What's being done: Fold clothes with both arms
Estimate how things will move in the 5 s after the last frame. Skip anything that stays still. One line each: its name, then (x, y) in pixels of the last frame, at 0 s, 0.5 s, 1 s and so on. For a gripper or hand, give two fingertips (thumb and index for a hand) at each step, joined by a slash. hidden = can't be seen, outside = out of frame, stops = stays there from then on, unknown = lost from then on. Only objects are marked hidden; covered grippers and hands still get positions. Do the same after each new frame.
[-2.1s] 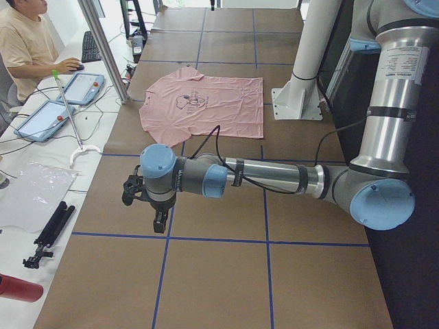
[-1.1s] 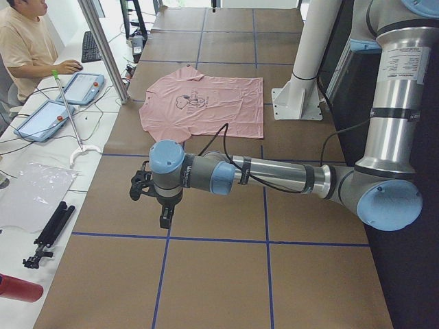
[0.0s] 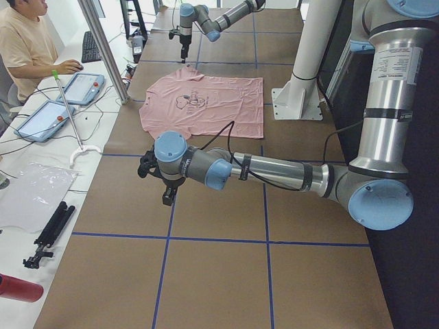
robot's left gripper: (171, 201)/(180, 179) (173, 199)/(182, 178) (174, 199)/(183, 178) (174, 199)/(183, 178) (174, 199)/(183, 177) (176, 196)/(185, 175) (178, 194)/(187, 172) (182, 192)/(191, 171) (183, 190)/(192, 169) (181, 181)/(190, 161) (173, 164)/(179, 147)
robot's right gripper: (185, 64)/(187, 58) (181, 67)/(184, 63) (183, 68)/(186, 64) (185, 69)/(187, 64) (186, 69)/(189, 65) (188, 68)/(188, 67) (186, 68)/(186, 68) (183, 77)/(183, 77) (181, 83)/(182, 83) (179, 84)/(182, 79) (188, 78)/(190, 72)

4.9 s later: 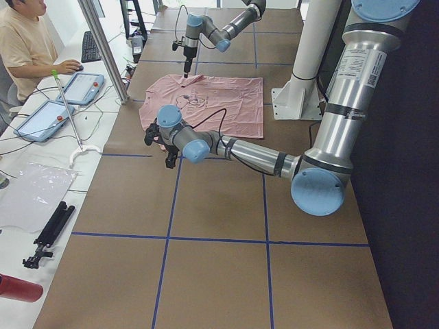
human hand on the left: (74, 65)/(82, 65) (59, 58)/(66, 59) (43, 52)/(50, 53) (35, 48)/(41, 50) outside outside outside outside outside outside outside
robot's left gripper: (174, 166)/(180, 148) (167, 158)/(172, 143) (165, 152)/(169, 141) (163, 152)/(164, 150) (160, 142)/(161, 142) (167, 129)/(167, 129) (168, 124)/(168, 123) (165, 122)/(165, 121) (165, 121)/(166, 116) (183, 116)/(185, 105) (195, 118)/(196, 106)
robot's right gripper: (187, 79)/(189, 73) (193, 71)/(195, 66) (196, 68)/(198, 64) (196, 68)/(198, 64) (196, 69)/(198, 64) (197, 69)/(199, 65) (198, 70)/(200, 66) (198, 71)/(200, 66) (199, 73)/(201, 68) (212, 80)/(216, 76) (243, 80)/(249, 75)

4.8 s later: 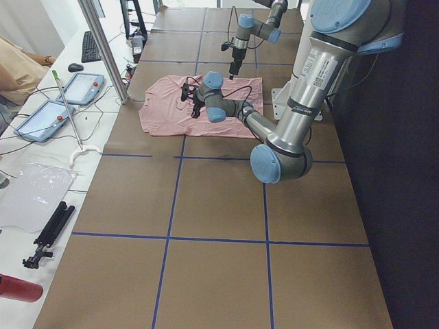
robot's left gripper: (193, 117)/(195, 105) (195, 119)/(197, 107) (195, 118)/(197, 106) (196, 119)/(197, 107) (196, 118)/(197, 106) (207, 116)/(208, 102) (245, 134)/(241, 121) (264, 142)/(259, 131) (269, 140)/(265, 130) (268, 141)/(264, 132) (265, 142)/(261, 133)
robot's right gripper: (232, 80)/(237, 76) (252, 81)/(258, 76) (257, 82)/(262, 77) (257, 83)/(262, 79) (258, 82)/(260, 81) stops

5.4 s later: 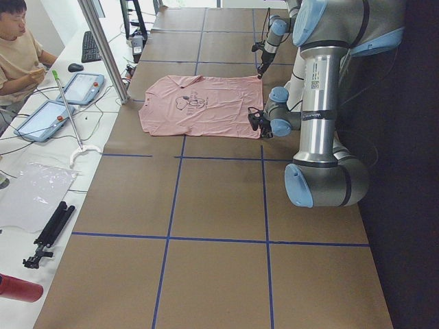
pink T-shirt: (202, 107) (203, 105) (205, 104) (207, 102) (200, 103) (191, 103) (190, 103) (189, 103) stops
human hand on the left: (43, 69)/(46, 72) (39, 59)/(42, 61) (34, 49)/(38, 49) (30, 39)/(35, 38) (29, 39)/(34, 38) (29, 40)/(34, 38) stops
human hand on the right: outside outside outside (46, 62)/(47, 68) outside outside outside outside (50, 56)/(53, 61) stops
robot's left gripper: (262, 137)/(262, 137) (261, 132)/(261, 132) (268, 116)/(267, 116) (267, 103)/(267, 103) (237, 103)/(237, 103) (199, 109)/(199, 109) (184, 116)/(184, 116) (185, 110)/(185, 109) (195, 97)/(195, 97) (197, 95)/(197, 95) (193, 105)/(193, 104)
robot's right gripper: (259, 79)/(260, 79) (260, 79)/(260, 79) (264, 71)/(264, 71) (261, 62)/(262, 61) (240, 57)/(240, 57) (213, 56)/(213, 56) (192, 58)/(192, 58) (195, 56)/(195, 56) (203, 49)/(203, 48) (202, 43)/(202, 43) (196, 49)/(196, 49)

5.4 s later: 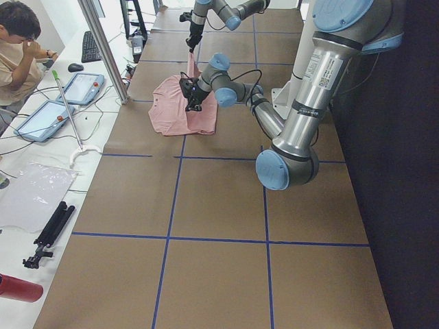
human hand on the left: (27, 42)/(32, 41) (36, 51)/(41, 52) (45, 60)/(50, 63) (43, 57)/(49, 60) (44, 59)/(49, 63) (43, 60)/(48, 64) (41, 58)/(46, 61) stops
human hand on the right: (50, 57)/(53, 62) (44, 57)/(46, 61) (38, 57)/(40, 60) (37, 54)/(35, 57) (34, 56)/(32, 61) (33, 56)/(29, 61) (32, 53)/(28, 56) (32, 51)/(27, 53) (34, 52)/(29, 54) stops
robot's left gripper: (187, 111)/(187, 110) (178, 113)/(178, 113) (171, 117)/(171, 116) (161, 121)/(161, 121) (160, 128)/(160, 128) (161, 125)/(161, 125) (161, 126)/(161, 124) (164, 120)/(164, 116) (167, 116)/(166, 113) (167, 112)/(167, 108) (168, 109)/(167, 105)
robot's right gripper: (192, 53)/(192, 53) (183, 61)/(183, 61) (178, 67)/(178, 67) (177, 70)/(177, 70) (175, 72)/(176, 72) (174, 75)/(174, 75) (172, 76)/(174, 75) (176, 73)/(182, 69) (199, 71)/(207, 68) (209, 76)/(217, 73) (211, 78)/(216, 76)

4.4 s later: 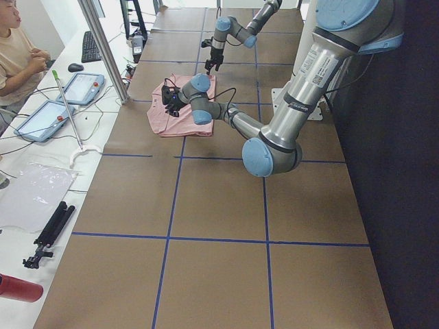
pink T-shirt: (182, 106) (182, 106) (183, 106) (184, 105) (185, 105) (201, 99) (218, 94) (226, 91) stops
robot's left gripper: (167, 113)/(167, 109) (168, 109)/(167, 106) (168, 107)/(167, 104) (169, 109)/(168, 105) (169, 109)/(169, 106) (170, 107)/(170, 103) (180, 98)/(179, 94) (215, 99)/(213, 94) (234, 113)/(231, 107) (229, 121)/(227, 116) (227, 125)/(224, 119)
robot's right gripper: (208, 76)/(216, 72) (211, 78)/(216, 75) (213, 79)/(217, 77) (215, 79)/(216, 78) (220, 72)/(220, 72) (250, 59)/(250, 59) (273, 61)/(275, 60) (242, 54)/(252, 52) (213, 39)/(223, 40) (206, 33)/(216, 35) (206, 33)/(216, 35)

